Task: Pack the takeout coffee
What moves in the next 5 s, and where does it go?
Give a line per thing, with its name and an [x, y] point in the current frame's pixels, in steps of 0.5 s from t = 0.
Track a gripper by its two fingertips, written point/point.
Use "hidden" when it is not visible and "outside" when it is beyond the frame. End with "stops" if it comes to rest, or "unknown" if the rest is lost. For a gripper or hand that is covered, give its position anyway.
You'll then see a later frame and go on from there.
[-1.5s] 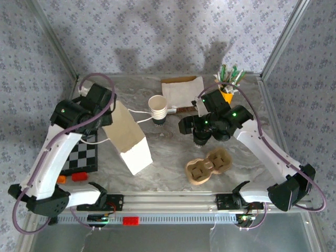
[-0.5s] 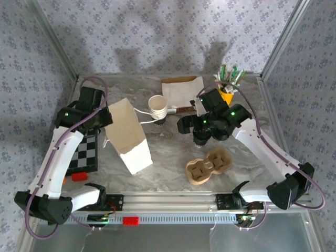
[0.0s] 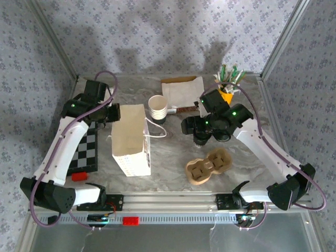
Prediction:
brown pulp cup carrier: [209, 165] [209, 165] [209, 165] [209, 165] [209, 165] [209, 165] [209, 165] [209, 165] [210, 165] [215, 163] [218, 162]
brown pulp cup carrier stack: [209, 166] [209, 166] [209, 166] [209, 166] [209, 166] [209, 166] [209, 166] [209, 166] [210, 166] [215, 165] [217, 165]
robot's left gripper: [116, 115]/[117, 115] [114, 107]/[125, 107] [116, 107]/[131, 108] [137, 119]/[151, 125] [135, 117]/[151, 124] [135, 118]/[151, 125] [134, 117]/[150, 125] [132, 117]/[149, 125] [131, 116]/[149, 125] [129, 117]/[148, 125] [129, 117]/[147, 124]
robot's right gripper: [185, 128]/[204, 126] [189, 127]/[209, 126] [207, 135]/[228, 138] [215, 155]/[234, 162] [206, 156]/[220, 164] [205, 159]/[217, 164] [205, 161]/[214, 168] [205, 161]/[213, 168] [206, 162]/[212, 167] [212, 160]/[218, 163] [214, 161]/[224, 164]

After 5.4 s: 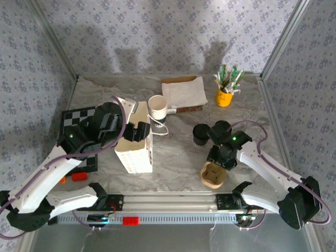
brown pulp cup carrier: [217, 164] [217, 164] [218, 163] [218, 161] [219, 160] [218, 162] [218, 163] [217, 163] [218, 163] [221, 155] [220, 150]
robot's left gripper: [128, 117]/[146, 124] [128, 118]/[147, 124] [130, 118]/[149, 125] [130, 117]/[149, 124] [129, 117]/[149, 124] [129, 117]/[148, 123] [128, 117]/[148, 124] [128, 117]/[148, 123] [128, 117]/[147, 123] [127, 116]/[147, 122] [110, 116]/[132, 120]
robot's right gripper: [212, 161]/[222, 166] [213, 162]/[223, 166] [214, 162]/[221, 166] [216, 159]/[222, 162] [216, 160]/[222, 162] [214, 161]/[223, 163] [214, 162]/[224, 165] [213, 161]/[222, 165] [215, 162]/[220, 164] [219, 154]/[225, 156] [220, 149]/[227, 150]

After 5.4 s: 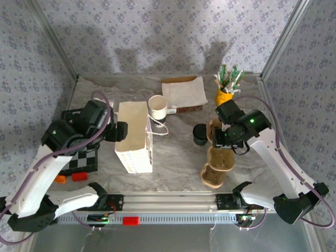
white paper bag: [134, 138] [140, 138] [145, 137] [158, 135] [167, 134] [171, 136] [174, 137] [174, 138] [172, 137] stops
brown pulp cup carrier: [219, 145] [215, 141] [211, 138] [214, 134] [210, 128] [196, 121] [184, 116] [179, 119] [174, 119] [176, 133] [172, 140]
robot's left gripper: [102, 125]/[122, 127] [113, 131]/[120, 132] [127, 130]/[128, 130] [139, 129]/[140, 129] [151, 129]/[151, 129] [156, 129]/[156, 129] [158, 130]/[159, 130] [158, 128]/[161, 128] [155, 129]/[155, 129] stops
robot's right gripper: [217, 145]/[223, 145] [209, 143]/[215, 143] [207, 137]/[214, 138] [210, 134]/[216, 135] [212, 128]/[218, 129] [194, 119]/[200, 120] [180, 115]/[186, 116] [177, 119]/[182, 120] [173, 119]/[177, 120] [171, 116]/[174, 117] [172, 117]/[177, 118]

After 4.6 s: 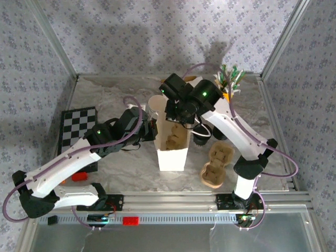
brown pulp cup carrier: [177, 137] [170, 141] [168, 141] stops
robot's left gripper: [155, 128]/[155, 128] [154, 128]/[154, 128] [153, 129]/[154, 129] [154, 128]/[156, 128] [155, 128]/[155, 128] [152, 128]/[155, 128] [150, 126]/[154, 126] [162, 123]/[167, 123] [162, 123]/[169, 123] [151, 121]/[161, 121] [152, 126]/[155, 126]
robot's right gripper: [171, 118]/[175, 119] [172, 117]/[178, 118] [172, 121]/[181, 122] [174, 125]/[183, 125] [174, 127]/[183, 127] [174, 127]/[184, 127] [175, 126]/[187, 126] [185, 121]/[196, 122] [183, 124]/[188, 124] stops

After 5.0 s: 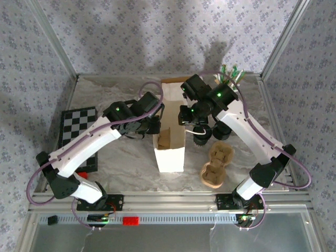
white paper bag: [170, 137] [170, 134] [170, 137] [169, 140] [165, 137] [161, 137] stops
brown pulp cup carrier: [167, 141] [166, 139] [169, 143] [170, 146] [165, 145] stops
robot's left gripper: [152, 126]/[155, 126] [154, 124]/[154, 124] [152, 125]/[152, 125] [151, 127]/[151, 127] [147, 124]/[148, 124] [143, 126]/[143, 126] stops
robot's right gripper: [182, 123]/[186, 123] [175, 120]/[182, 120] [165, 128]/[173, 129] [161, 134]/[171, 136] [156, 127]/[166, 129] [158, 132]/[165, 132] [157, 137]/[166, 137] [155, 137]/[161, 137] [159, 129]/[163, 129] [164, 128]/[167, 128] [159, 129]/[168, 128]

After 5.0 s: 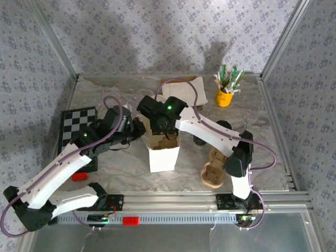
robot's right gripper: [159, 129]/[168, 128] [165, 132]/[172, 131] [159, 132]/[164, 132] [161, 128]/[161, 128] [167, 124]/[167, 124] [157, 135]/[166, 134] [156, 136]/[164, 136] [159, 134]/[160, 134] [164, 127]/[164, 127] [163, 122]/[164, 122] [162, 129]/[168, 127]

